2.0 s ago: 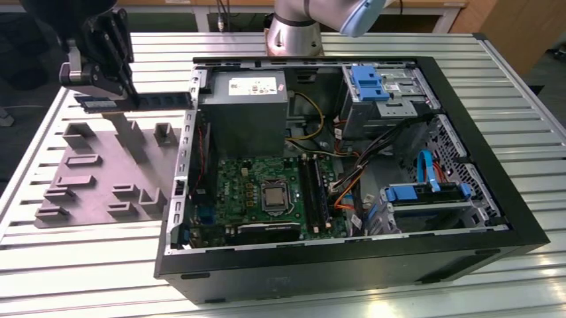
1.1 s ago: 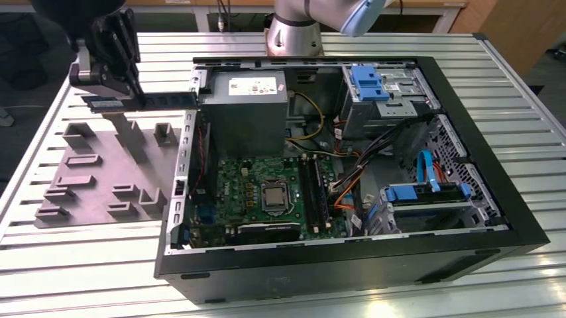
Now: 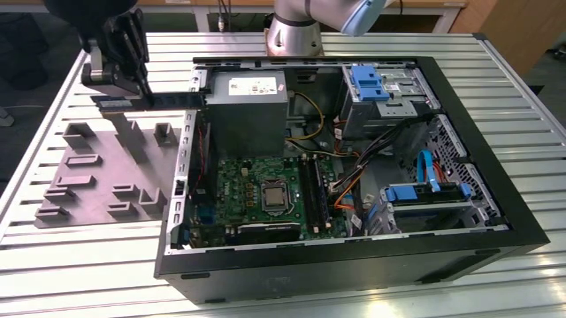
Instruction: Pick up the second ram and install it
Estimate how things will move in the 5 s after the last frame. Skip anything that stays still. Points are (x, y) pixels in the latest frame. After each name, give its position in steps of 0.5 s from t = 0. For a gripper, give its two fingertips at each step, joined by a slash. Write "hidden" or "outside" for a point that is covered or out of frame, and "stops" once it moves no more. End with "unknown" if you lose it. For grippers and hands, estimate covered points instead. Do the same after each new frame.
blue RAM stick: (149, 102) (153, 102) (157, 102) (160, 102) (164, 102) (168, 102) (172, 102) (175, 102) (178, 102) (181, 102) (184, 101)
gripper: (148, 108)/(147, 111) (151, 108)/(150, 111) (154, 108)/(154, 110) (157, 108)/(157, 110) (160, 108)/(160, 110) (163, 108)/(163, 110) (169, 108)/(169, 110) (172, 108)/(171, 110) (175, 107)/(175, 110) (178, 107)/(178, 110) (181, 107)/(180, 110)

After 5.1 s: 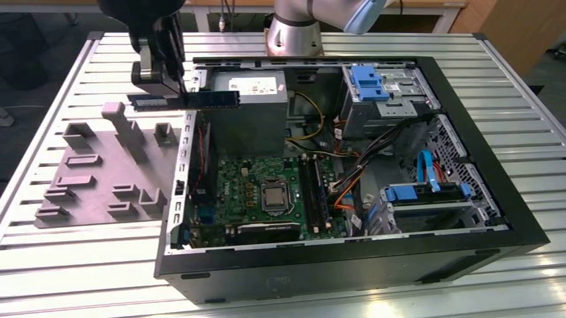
blue RAM stick: (185, 101) (188, 101) (191, 101) (195, 101) (198, 101) (202, 101) (206, 101) (209, 101) (214, 100) (219, 100) (224, 100)
gripper: (181, 107)/(181, 110) (184, 107)/(184, 110) (187, 107)/(187, 109) (191, 107)/(190, 109) (194, 107)/(194, 109) (198, 107)/(197, 109) (201, 107)/(200, 109) (203, 107)/(203, 109) (208, 106)/(208, 109) (213, 106)/(213, 109) (219, 106)/(218, 109)

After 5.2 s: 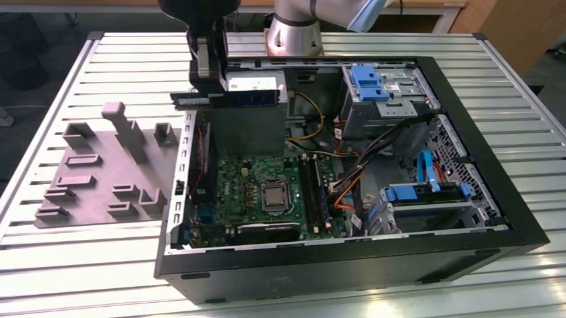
blue RAM stick: (225, 100) (230, 100) (234, 100) (237, 100) (241, 100) (245, 100) (249, 100) (253, 99) (257, 99) (262, 99) (266, 99)
gripper: (221, 106)/(221, 108) (225, 106)/(225, 108) (229, 106)/(229, 108) (232, 106)/(232, 108) (236, 106)/(236, 108) (239, 106)/(239, 108) (243, 105)/(243, 108) (247, 105)/(247, 108) (251, 105)/(251, 107) (255, 105)/(255, 107) (259, 105)/(259, 107)

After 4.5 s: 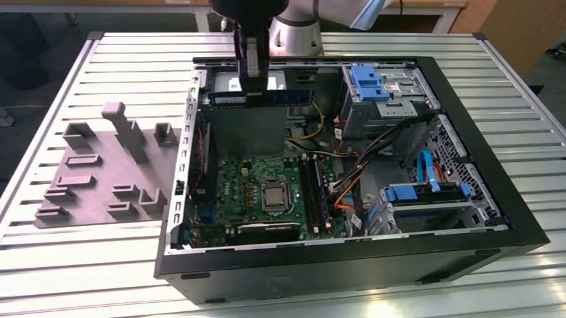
blue RAM stick: (262, 99) (266, 99) (270, 99) (275, 99) (281, 99) (288, 98) (294, 98) stops
gripper: (255, 105)/(255, 107) (259, 105)/(259, 107) (264, 105)/(264, 107) (269, 105)/(269, 107) (276, 104)/(276, 107) (283, 104)/(283, 106) (290, 104)/(291, 106) stops

